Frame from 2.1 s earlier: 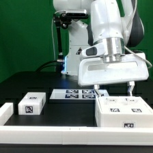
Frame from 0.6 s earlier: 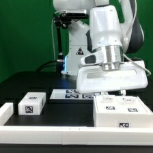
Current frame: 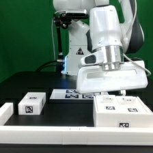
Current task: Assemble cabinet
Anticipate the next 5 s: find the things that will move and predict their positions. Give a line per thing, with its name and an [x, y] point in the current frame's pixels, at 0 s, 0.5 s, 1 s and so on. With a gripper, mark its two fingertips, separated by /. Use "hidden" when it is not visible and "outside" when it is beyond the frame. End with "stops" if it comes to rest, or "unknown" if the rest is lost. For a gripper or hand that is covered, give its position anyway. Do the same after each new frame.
white cabinet body with doors: [122, 114] [124, 108] [125, 104] [126, 102] [126, 100] [126, 99] [127, 97] [126, 96] [126, 98] [127, 103] [127, 105]
gripper: [111, 109]/[118, 108] [111, 102]/[118, 101] [114, 87]/[121, 87] [117, 76]/[125, 75] [117, 76]/[125, 74] [117, 69]/[125, 68] [119, 68]/[127, 67] [119, 66]/[127, 65] [119, 67]/[128, 66] [124, 70]/[133, 68] [116, 71]/[142, 67]

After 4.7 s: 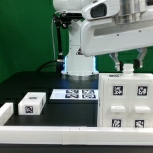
gripper: [124, 70]/[134, 68] [115, 72]/[143, 67] [114, 71]/[143, 67] [92, 64]/[119, 61] [78, 69]/[105, 66] [44, 77]/[69, 75] [29, 84]/[53, 84] [27, 85]/[51, 84] [18, 91]/[41, 91] [19, 97]/[42, 97] [20, 101]/[42, 101]

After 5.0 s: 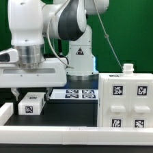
white cabinet top block: [32, 103] [34, 103] [34, 103] [43, 84] [50, 71] [58, 62] [76, 53] [116, 43] [124, 49] [130, 55] [131, 63]
gripper: [20, 101]/[42, 101] [23, 103]/[42, 103] [23, 103]/[42, 103] [30, 82]/[51, 81] [36, 77]/[57, 75] [52, 53]/[76, 52] [56, 52]/[81, 51] [99, 39]/[126, 39] [104, 43]/[131, 43] [115, 54]/[142, 54] [117, 61]/[143, 61]

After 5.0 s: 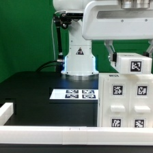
white cabinet top block: [131, 63] [130, 65] [130, 66] [130, 66] [130, 66] [129, 66] [126, 66] [126, 66] [128, 66] [129, 66] [129, 66]
gripper: [117, 61]/[143, 61] [116, 64]/[143, 64] [114, 64]/[145, 64] [114, 64]/[145, 64] [115, 67]/[141, 66] [115, 67]/[141, 66] [114, 67]/[141, 67] [117, 66]/[141, 68] [123, 65]/[136, 69] [127, 65]/[133, 70] [128, 65]/[131, 70]

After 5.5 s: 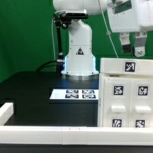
white cabinet body with doors: [128, 105] [128, 105] [128, 105] [128, 105] [128, 105] [128, 105] [128, 105] [128, 105] [125, 104] [124, 104] [124, 103]
white cabinet top block: [130, 67] [130, 67] [130, 67] [130, 67] [130, 67] [130, 67] [130, 67] [129, 67] [128, 67] [128, 67] [126, 67]
gripper: [128, 53]/[138, 55] [121, 52]/[149, 52] [121, 53]/[152, 51] [123, 54]/[149, 51] [126, 54]/[143, 51] [134, 59]/[133, 55] [131, 68]/[130, 62] [129, 68]/[129, 63] [120, 67]/[135, 64] [114, 67]/[138, 64] [114, 66]/[140, 65]

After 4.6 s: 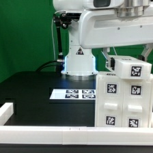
white cabinet body with doors: [124, 104] [124, 103] [124, 103] [127, 104] [129, 105] [127, 106] stops
white cabinet top block: [128, 67] [125, 67] [126, 67] [130, 67] [131, 68] [128, 69] stops
gripper: [114, 67]/[139, 64] [114, 66]/[140, 66] [117, 65]/[141, 66] [126, 65]/[138, 67] [131, 66]/[133, 68] [130, 63]/[137, 65] [129, 58]/[143, 59] [125, 54]/outside [123, 55]/outside [129, 55]/outside [131, 56]/[142, 53]

